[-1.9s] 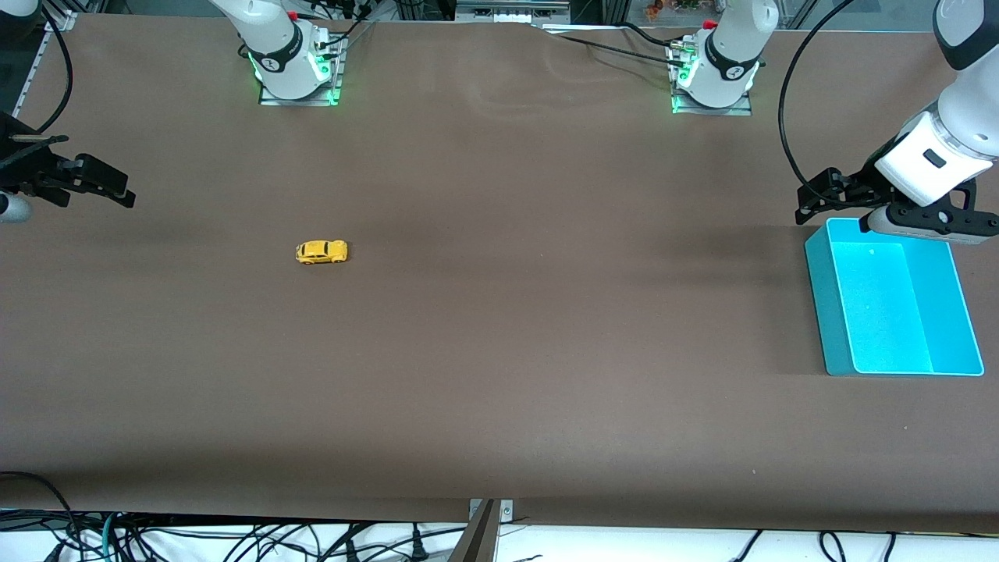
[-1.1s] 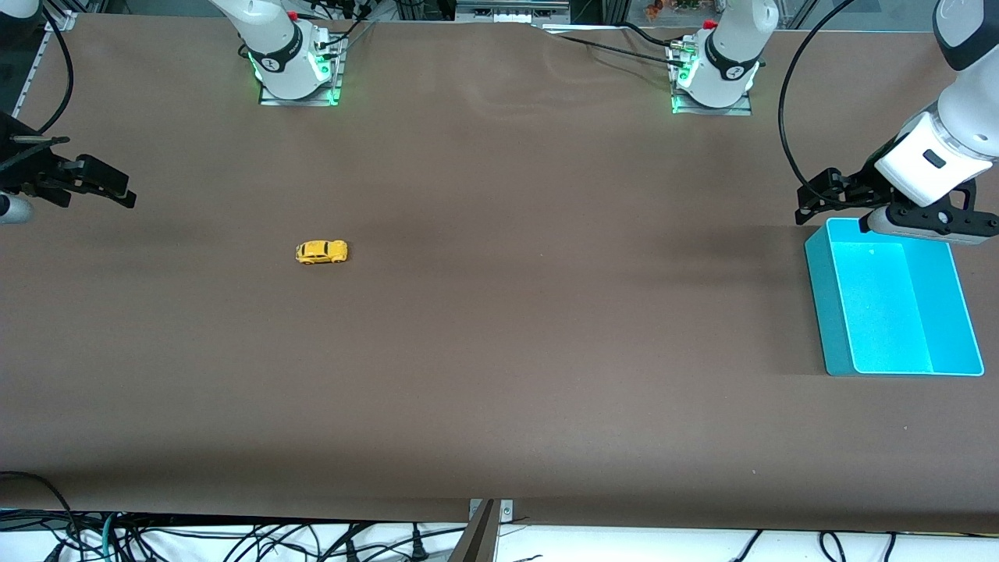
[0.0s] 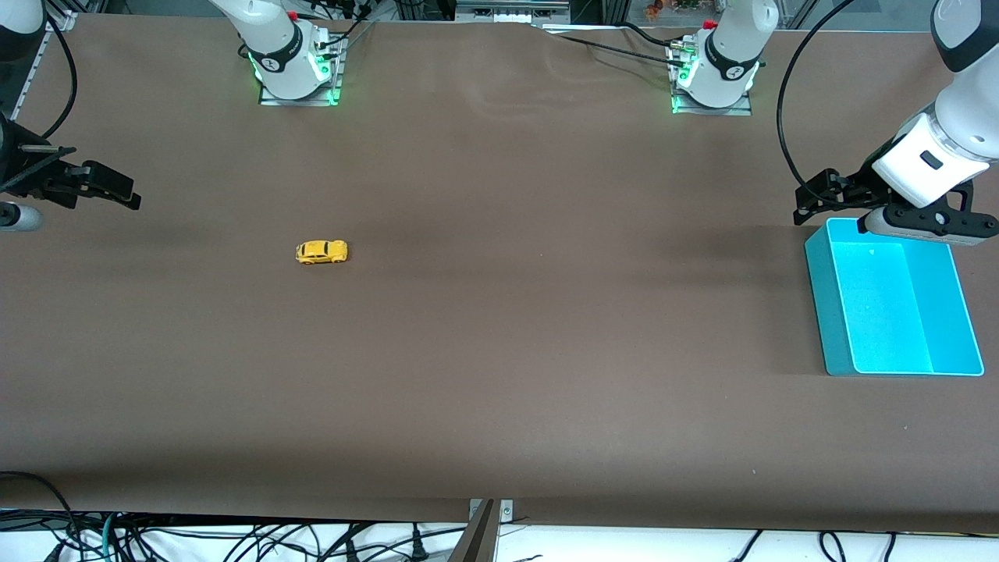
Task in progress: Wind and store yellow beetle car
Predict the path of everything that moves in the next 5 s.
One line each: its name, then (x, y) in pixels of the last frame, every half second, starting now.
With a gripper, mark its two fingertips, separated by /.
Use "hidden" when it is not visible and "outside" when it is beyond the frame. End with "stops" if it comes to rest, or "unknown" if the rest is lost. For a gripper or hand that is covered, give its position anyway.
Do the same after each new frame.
yellow toy beetle car: (322, 251) (322, 251) (322, 251) (322, 251) (322, 251) (322, 251) (322, 251) (322, 251) (317, 252) (310, 252) (299, 253)
robot's right gripper: (78, 202)/(135, 204) (93, 207)/(149, 208) (130, 215)/(182, 192) (205, 233)/(236, 192) (260, 263)/(269, 218) (302, 270)/(308, 230) (314, 273)/(315, 235) (319, 269)/(320, 233) (321, 263)/(321, 239) (320, 261)/(320, 243) (295, 263)/(296, 245)

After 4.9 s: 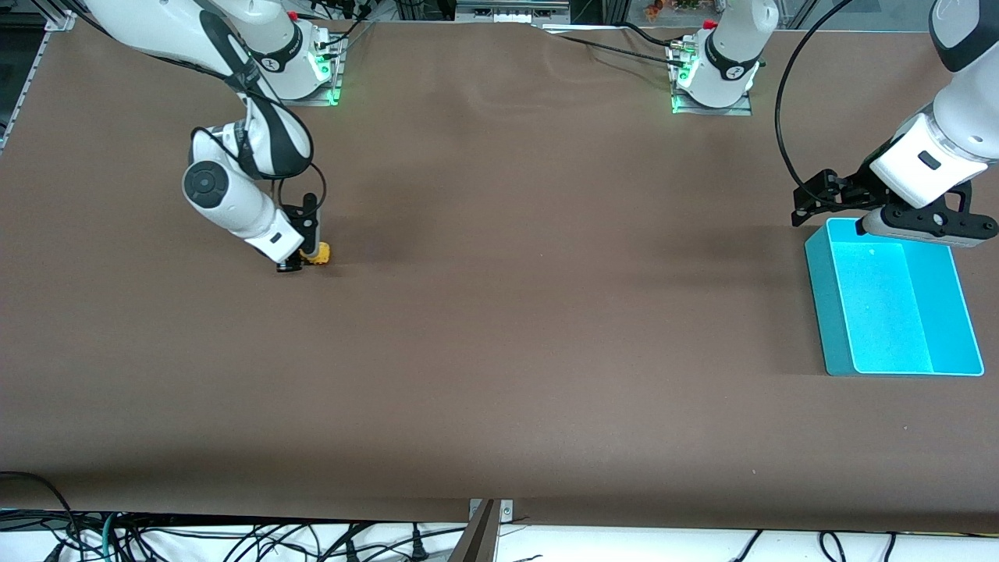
yellow toy beetle car: (304, 253) (280, 254) (256, 254) (237, 254) (218, 252) (208, 251) (212, 251) (254, 253) (410, 262) (631, 276) (784, 282)
robot's left gripper: (796, 219)/(854, 228) (796, 219)/(854, 228) (796, 219)/(854, 228) (796, 219)/(854, 228) (796, 219)/(854, 228) (796, 219)/(854, 228) (796, 219)/(854, 228) (796, 219)/(854, 228) (796, 219)/(854, 228) (789, 225)/(846, 233) (768, 237)/(821, 246)
robot's right gripper: (304, 262)/(305, 245) (266, 264)/(268, 246) (250, 264)/(252, 246) (235, 263)/(237, 245) (217, 260)/(220, 243) (206, 260)/(209, 242) (206, 260)/(209, 242) (211, 265)/(214, 233) (204, 267)/(208, 229) (194, 291)/(210, 250) (191, 319)/(223, 280)

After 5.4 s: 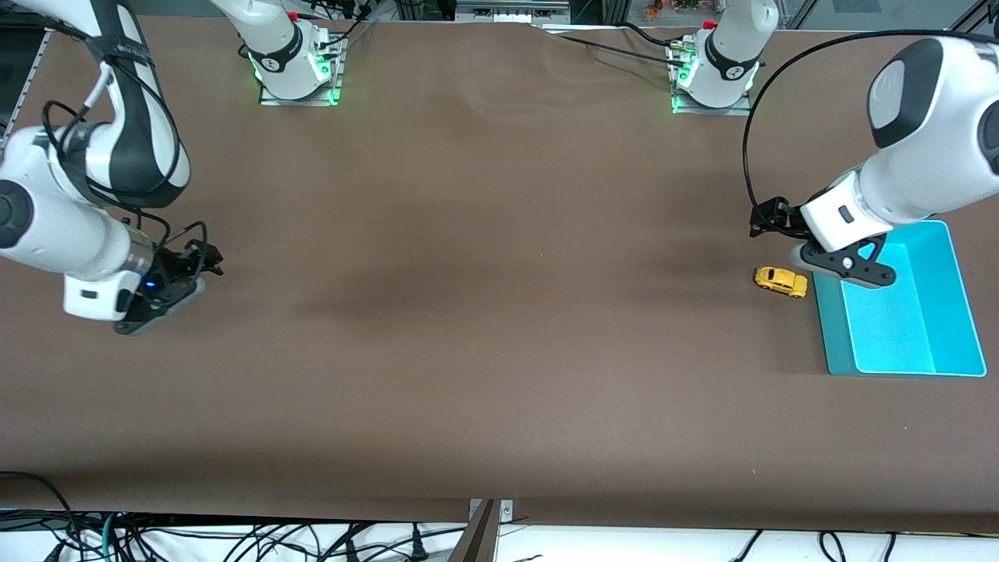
robot's left gripper: (755, 230)/(806, 246) (753, 224)/(797, 253) (742, 225)/(773, 262) (748, 222)/(764, 263) (761, 218)/(775, 259) (761, 232)/(767, 271) (767, 240)/(771, 278) (779, 249)/(783, 286) (778, 256)/(784, 293) (776, 259)/(780, 292) (780, 269)/(783, 287)
robot's right gripper: (172, 300)/(216, 271) (124, 237)/(180, 233) (52, 183)/(107, 189) (77, 197)/(134, 202) (84, 199)/(141, 203) (84, 198)/(140, 203) (78, 200)/(134, 205) stops

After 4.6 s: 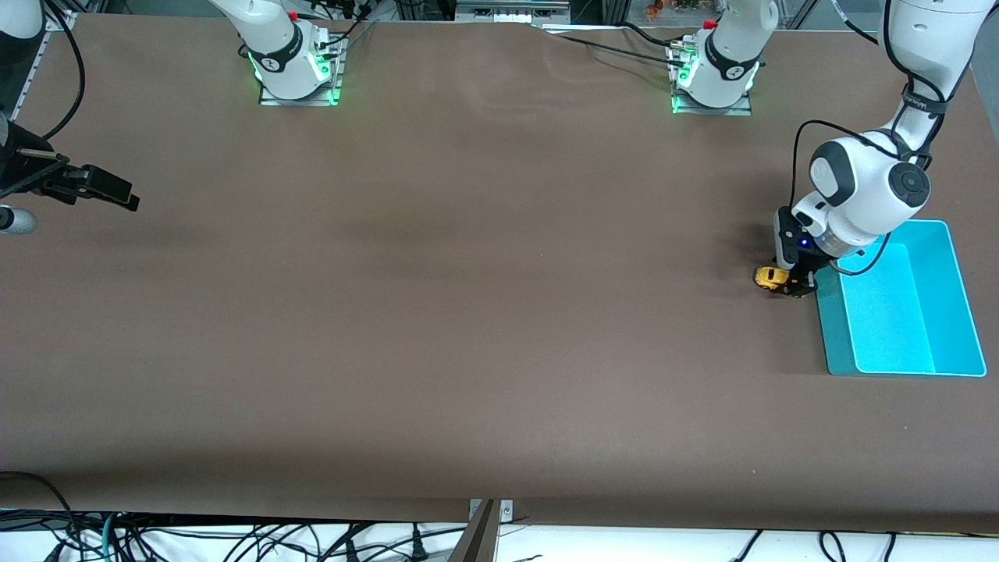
yellow toy beetle car: (780, 281) (783, 280) (784, 276) (804, 272) (875, 268) (885, 275) (876, 291) stops
robot's left gripper: (776, 262)/(780, 291) (781, 269)/(783, 287) (787, 273)/(790, 291) (798, 259)/(802, 280) (875, 258)/(881, 278) (882, 264)/(888, 284) (870, 282)/(875, 300) (877, 281)/(888, 314) (880, 237)/(905, 279) (821, 210)/(866, 235) (807, 172)/(859, 178)

